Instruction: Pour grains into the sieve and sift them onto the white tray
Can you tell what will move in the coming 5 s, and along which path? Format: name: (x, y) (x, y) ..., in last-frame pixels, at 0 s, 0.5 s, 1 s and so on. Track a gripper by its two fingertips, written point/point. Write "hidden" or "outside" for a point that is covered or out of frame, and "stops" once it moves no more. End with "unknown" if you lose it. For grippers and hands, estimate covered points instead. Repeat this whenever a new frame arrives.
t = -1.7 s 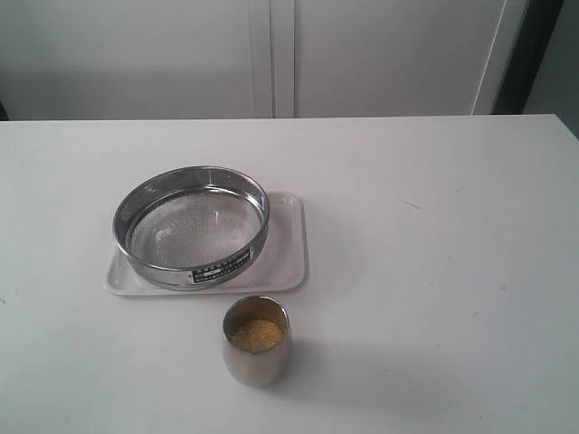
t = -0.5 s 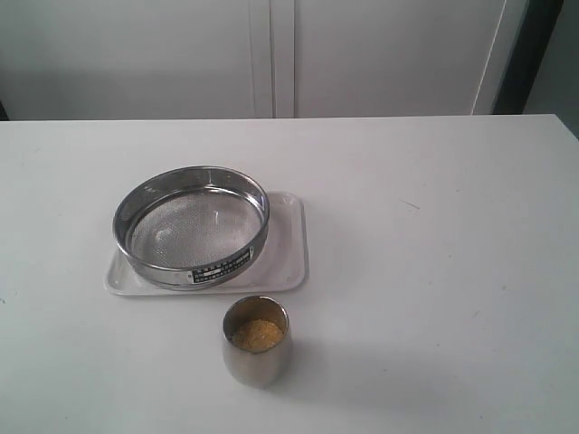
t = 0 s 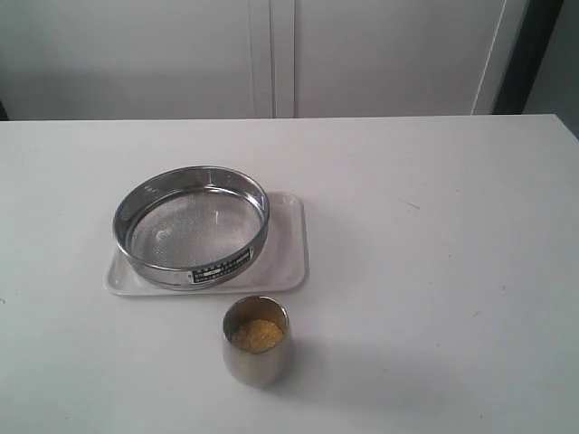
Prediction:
robot's right gripper: outside outside (551, 212)/(552, 212) (499, 230)/(499, 230) (419, 281)/(419, 281) (368, 330)/(394, 298) (341, 353)/(376, 289) (318, 350)/(348, 283) (312, 348)/(340, 279) (279, 373)/(301, 293) (271, 376)/(291, 295)

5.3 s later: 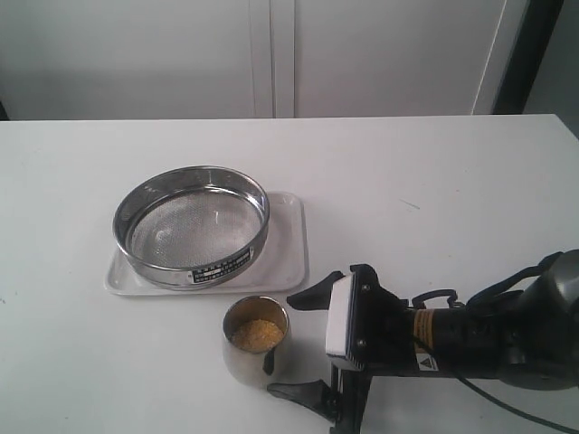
small steel cup: (257, 341) (255, 338) (253, 334) (251, 331) (249, 333) (248, 329) (247, 318) (245, 280) (242, 238) (242, 209) (242, 187)
yellow grains: (257, 337) (255, 335) (253, 332) (251, 329) (250, 330) (249, 328) (249, 318) (248, 282) (245, 240) (245, 225) hidden
robot's right gripper: (271, 387)/(289, 306) (262, 379)/(282, 302) (249, 374)/(269, 299) (218, 386)/(235, 308) (214, 385)/(230, 307) (216, 374)/(232, 310) (215, 354)/(237, 295) (205, 328)/(231, 273) (206, 281)/(238, 228) (198, 242)/(233, 196) (206, 222)/(245, 187)

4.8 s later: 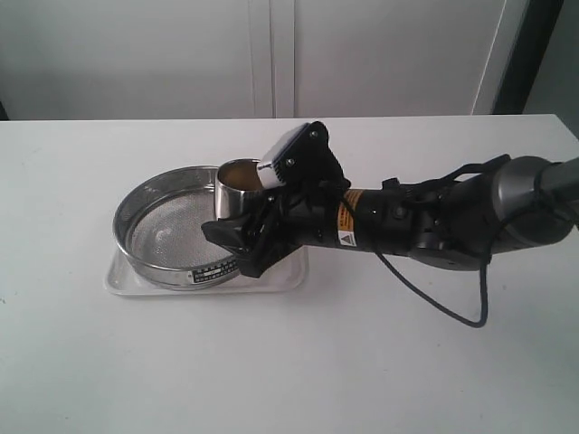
small steel cup: (242, 194) (242, 178) (244, 156) (240, 138) (214, 143) (216, 144) (223, 153) (225, 161) (222, 156) (219, 160) (217, 158)
robot's right gripper: (205, 229)/(244, 191) (206, 213)/(246, 178) (214, 186)/(256, 156) (213, 171)/(255, 139) (196, 174)/(234, 130) (207, 169)/(242, 123) (215, 180)/(242, 131) (217, 184)/(232, 128) (212, 178)/(222, 122) (230, 189)/(229, 135) (235, 175)/(227, 122)

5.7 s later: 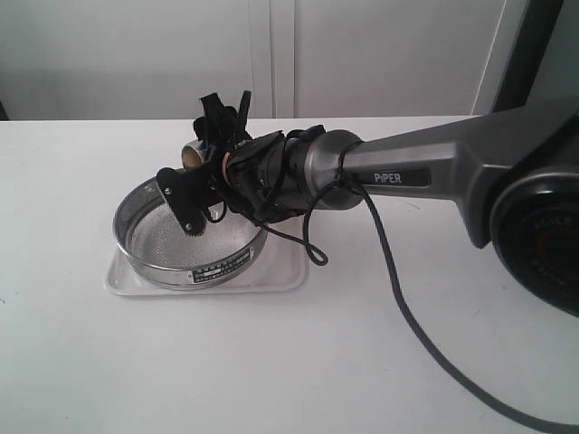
small steel cup: (214, 156) (214, 156) (214, 155) (215, 155) (217, 158) (219, 160) (220, 160) (226, 157) (229, 159) (232, 163) (231, 169)
robot's right gripper: (231, 179)/(210, 129) (233, 178)/(207, 130) (235, 177)/(206, 131) (233, 152)/(205, 104) (242, 168)/(214, 123) (241, 178)/(213, 133) (241, 177)/(214, 133) (244, 173)/(210, 132) (241, 174)/(204, 136) (254, 172)/(214, 137) (257, 184)/(216, 149)

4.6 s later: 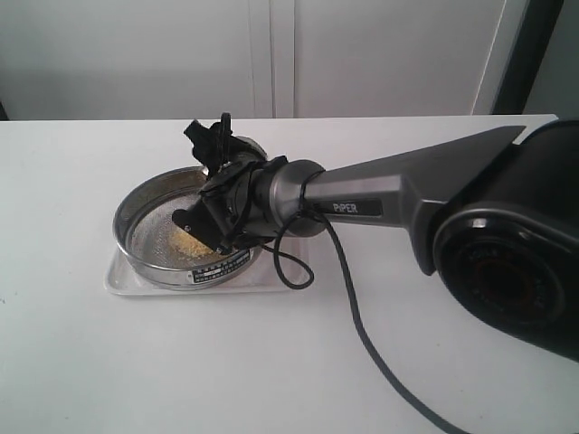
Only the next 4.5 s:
small steel cup: (233, 164) (232, 170) (237, 176) (242, 177) (235, 174) (222, 156) (209, 156) (196, 142) (190, 133) (206, 145)
robot's right gripper: (261, 175)/(221, 140) (258, 186)/(218, 150) (268, 189)/(229, 152) (277, 192)/(239, 154) (268, 188)/(224, 157) (250, 164)/(201, 136) (234, 169)/(190, 134) (231, 147)/(182, 114) (216, 145)/(167, 108) (234, 165)/(221, 109)

